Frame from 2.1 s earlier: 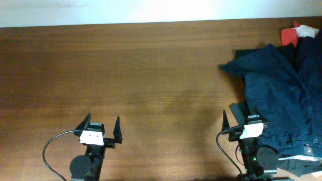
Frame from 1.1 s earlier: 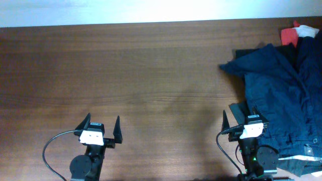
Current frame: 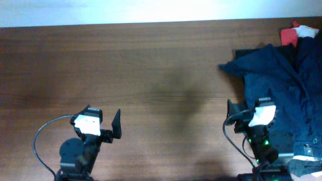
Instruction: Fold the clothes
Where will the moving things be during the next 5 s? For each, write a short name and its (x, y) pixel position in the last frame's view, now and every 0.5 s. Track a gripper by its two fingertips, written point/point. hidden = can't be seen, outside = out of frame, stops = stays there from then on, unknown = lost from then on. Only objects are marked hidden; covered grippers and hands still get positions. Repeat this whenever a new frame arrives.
navy blue shorts: (286, 100) (286, 100) (276, 94) (248, 79) (245, 80) (215, 90) (212, 91) (166, 83) (138, 79) (153, 87) (150, 83)
robot's left gripper: (91, 106)/(119, 111) (98, 97)/(124, 102) (98, 97)/(124, 102) (118, 96)/(140, 101) (125, 107)/(147, 110) (121, 108)/(141, 108) (154, 126)/(154, 126) (93, 124)/(114, 110) (116, 146)/(132, 128) (123, 146)/(137, 129) (114, 113)/(114, 113)
robot's right gripper: (229, 101)/(257, 98) (225, 72)/(247, 63) (220, 41)/(220, 41) (219, 83)/(245, 82) (200, 122)/(200, 122) (174, 105)/(197, 97) (219, 93)/(245, 93) (207, 90)/(231, 94) (199, 96)/(206, 99) (233, 112)/(233, 112) (222, 112)/(222, 112)

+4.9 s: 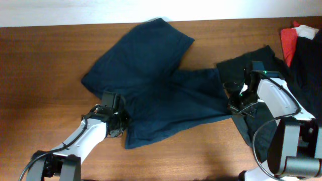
navy blue shorts: (153, 84) (142, 79) (142, 79) (153, 86) (167, 95) (164, 92) (158, 92) (160, 90) (143, 96) (145, 99) (163, 98)
robot's left gripper: (127, 123)/(127, 123) (98, 140)/(116, 123) (106, 145)/(112, 128) (110, 136)/(110, 136) (107, 131)/(107, 131) (99, 102)/(99, 102) (79, 111)/(97, 93) (118, 118)/(118, 118) (101, 100)/(101, 100) (102, 96)/(102, 96) (144, 88)/(144, 88)
robot's right gripper: (232, 113)/(232, 113) (210, 111)/(210, 111) (210, 111)/(210, 111) (213, 112)/(213, 112) (248, 95)/(248, 95) (205, 50)/(205, 50) (195, 68)/(216, 67) (197, 80)/(210, 80) (149, 114)/(149, 114) (183, 105)/(183, 104) (193, 110)/(194, 110)

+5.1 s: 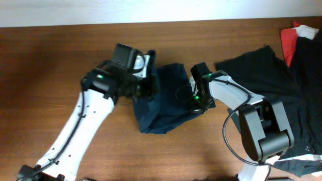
navy blue shorts: (167, 98) (168, 101) (170, 101) (169, 103) (172, 115) (176, 116) (69, 94) (61, 98) (50, 102) (40, 99) (40, 99)
robot's left gripper: (158, 88)/(158, 88) (172, 91)/(172, 91) (167, 79)/(183, 80) (134, 87)/(149, 85) (130, 96)/(153, 94) (152, 113)/(152, 113) (46, 110)/(46, 110) (96, 66)/(111, 60) (81, 116)/(94, 110) (93, 97)/(110, 96) (108, 108)/(127, 108)
robot's right gripper: (193, 111)/(193, 111) (194, 115)/(196, 115) (216, 92)/(220, 93) (179, 120)/(182, 120) (209, 91)/(217, 91) (211, 91)/(220, 90) (211, 91)/(221, 90) (212, 93)/(221, 92) (213, 94)/(222, 93) (202, 94)/(226, 93) (219, 115)/(242, 118)

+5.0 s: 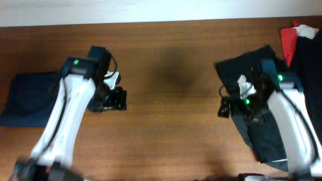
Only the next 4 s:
robot's left gripper: (109, 109)/(127, 108) (82, 124)/(111, 121) (82, 124)/(110, 121) (82, 124)/(110, 121) (82, 124)/(110, 121) (80, 121)/(109, 120) (88, 114)/(115, 116) stops
robot's right gripper: (218, 114)/(242, 118) (236, 114)/(265, 114) (237, 114)/(267, 111) (222, 111)/(248, 106) stops

